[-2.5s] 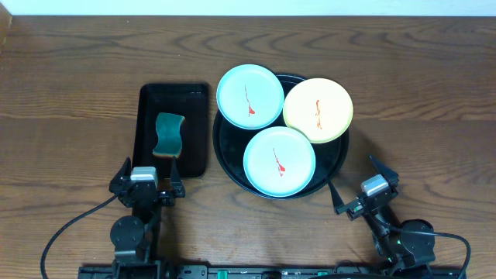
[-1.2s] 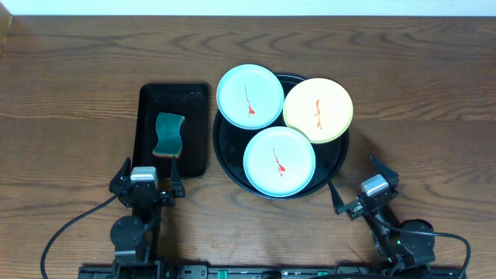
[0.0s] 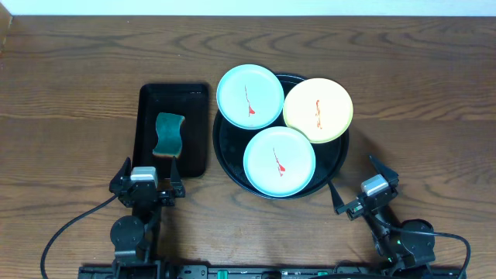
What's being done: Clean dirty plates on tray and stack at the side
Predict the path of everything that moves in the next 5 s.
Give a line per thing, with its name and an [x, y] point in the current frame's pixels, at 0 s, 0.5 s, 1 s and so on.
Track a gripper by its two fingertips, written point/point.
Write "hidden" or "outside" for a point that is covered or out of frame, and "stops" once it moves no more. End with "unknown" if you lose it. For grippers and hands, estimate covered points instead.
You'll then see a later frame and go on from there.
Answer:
robot's left gripper: [134, 156]/[177, 159] [145, 154]/[186, 159] [119, 126]/[164, 126] [140, 110]/[179, 110] [141, 118]/[179, 115] [153, 123]/[187, 123] [158, 115]/[189, 117] [154, 124]/[179, 125] [161, 125]/[174, 125] [166, 127]/[169, 127] [156, 119]/[159, 119]

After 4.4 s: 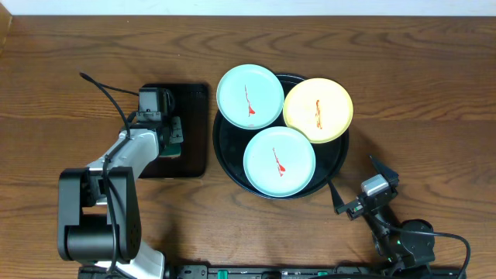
green sponge: [168, 136] [161, 134] [161, 139] [167, 123] [168, 123] [184, 106] [217, 88] [247, 85] [250, 98] [250, 102] [243, 95]
light blue plate: [250, 96] [250, 96] [250, 96] [250, 96] [250, 96] [250, 96] [250, 96] [250, 96] [247, 100] [244, 102] [238, 98]
robot's left gripper: [167, 127]/[169, 127] [155, 113]/[158, 113] [159, 126]/[161, 126] [165, 109]/[167, 109] [166, 108]/[169, 108] [170, 96]/[173, 96] [214, 73]/[217, 73] [250, 73]/[253, 73] [250, 82]/[252, 83] [255, 94]/[257, 94] [234, 83]/[237, 83]
robot's right gripper: [328, 177]/[366, 156] [329, 174]/[362, 160] [323, 180]/[344, 168] [328, 155]/[355, 147] [313, 148]/[320, 146] [298, 150]/[331, 143] [289, 126]/[322, 119] [296, 116]/[330, 112] stops

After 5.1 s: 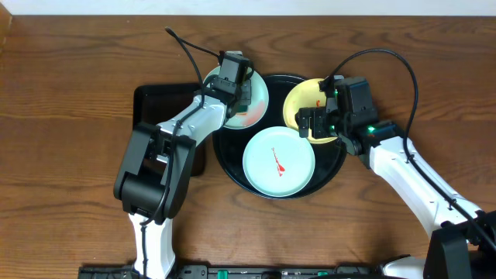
green sponge: [240, 93] [243, 101] [237, 92] [229, 95] [231, 97] [233, 99] [236, 102] [240, 100] stops
robot's left gripper: [234, 83]/[236, 83] [241, 89]/[244, 90] [235, 79]/[237, 79] [227, 82]/[230, 82] [227, 82]/[230, 83] [231, 81]/[234, 81] [234, 92]/[237, 92] [239, 89]/[241, 89] stops
robot's right gripper: [297, 117]/[331, 113] [296, 102]/[325, 98] [277, 82]/[297, 78] [259, 90]/[270, 86] [265, 92]/[265, 92] [266, 95]/[266, 95] [269, 86]/[269, 86] [268, 86]/[277, 87] [265, 90]/[275, 89] [262, 95]/[262, 95] [270, 93]/[270, 93]

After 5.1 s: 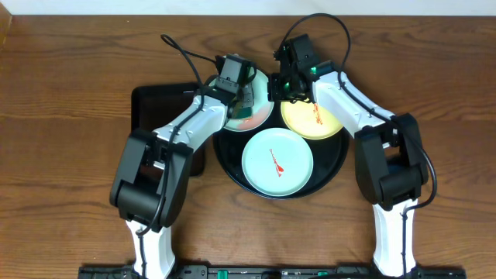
green sponge: [242, 99] [244, 95] [234, 102] [230, 102] [232, 104] [234, 105] [234, 105] [239, 103] [245, 102] [248, 99] [243, 99]
robot's left gripper: [238, 89]/[240, 89] [240, 82]/[242, 82] [231, 92]/[233, 92] [227, 93]/[230, 93] [226, 92]/[228, 92] [230, 94]/[233, 94] [230, 94]/[233, 94] [230, 94]/[233, 94] [242, 93]/[244, 93] [245, 84]/[247, 85] [242, 85]/[244, 85]
robot's right gripper: [271, 92]/[271, 92] [273, 95]/[273, 95] [266, 99]/[266, 99] [266, 99]/[266, 99] [272, 99]/[273, 99] [263, 90]/[270, 90] [260, 91]/[266, 91] [263, 97]/[263, 97] [275, 100]/[275, 100] stops

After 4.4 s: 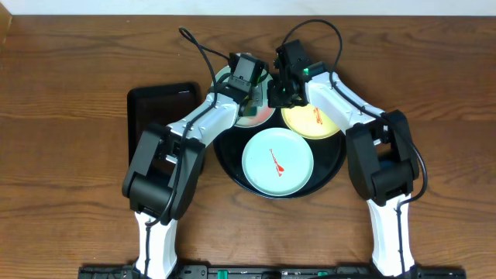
green sponge: [249, 98] [244, 99] [238, 100] [239, 98] [244, 93] [243, 93] [237, 100] [243, 98] [244, 95] [236, 98] [235, 102]
robot's left gripper: [244, 87]/[247, 87] [243, 83]/[245, 83] [232, 91]/[234, 91] [233, 87]/[236, 87] [246, 78]/[249, 79] [236, 78]/[238, 78] [231, 92]/[233, 92] [242, 85]/[244, 85] [242, 81]/[244, 82] [227, 89]/[229, 89] [230, 93]/[233, 93]

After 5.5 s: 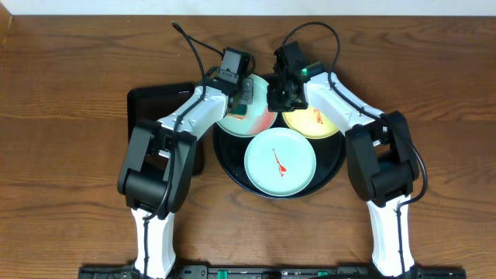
green sponge: [240, 99] [243, 101] [245, 100] [235, 103] [211, 110] [178, 118] [155, 126] [158, 130] [160, 135] stops
light blue plate: [245, 105] [245, 105] [245, 105] [244, 107] [246, 105] [248, 103] [253, 98] [263, 91] [273, 83] [273, 78] [262, 80]
robot's left gripper: [237, 86]/[239, 86] [245, 89]/[247, 89] [244, 88]/[247, 88] [227, 92]/[229, 92] [216, 84]/[219, 84] [161, 78]/[164, 78] [154, 116]/[156, 116] [148, 127]/[168, 122] [132, 94]/[161, 89] [134, 95]/[163, 91] [135, 97]/[165, 92]
robot's right gripper: [277, 106]/[277, 106] [277, 105]/[277, 105] [277, 105]/[277, 105] [276, 105]/[276, 105] [277, 105]/[277, 105] [277, 105]/[277, 105] [286, 93]/[286, 93] [298, 86]/[298, 86] [307, 75]/[307, 75] [302, 65]/[302, 65] [288, 69]/[288, 69]

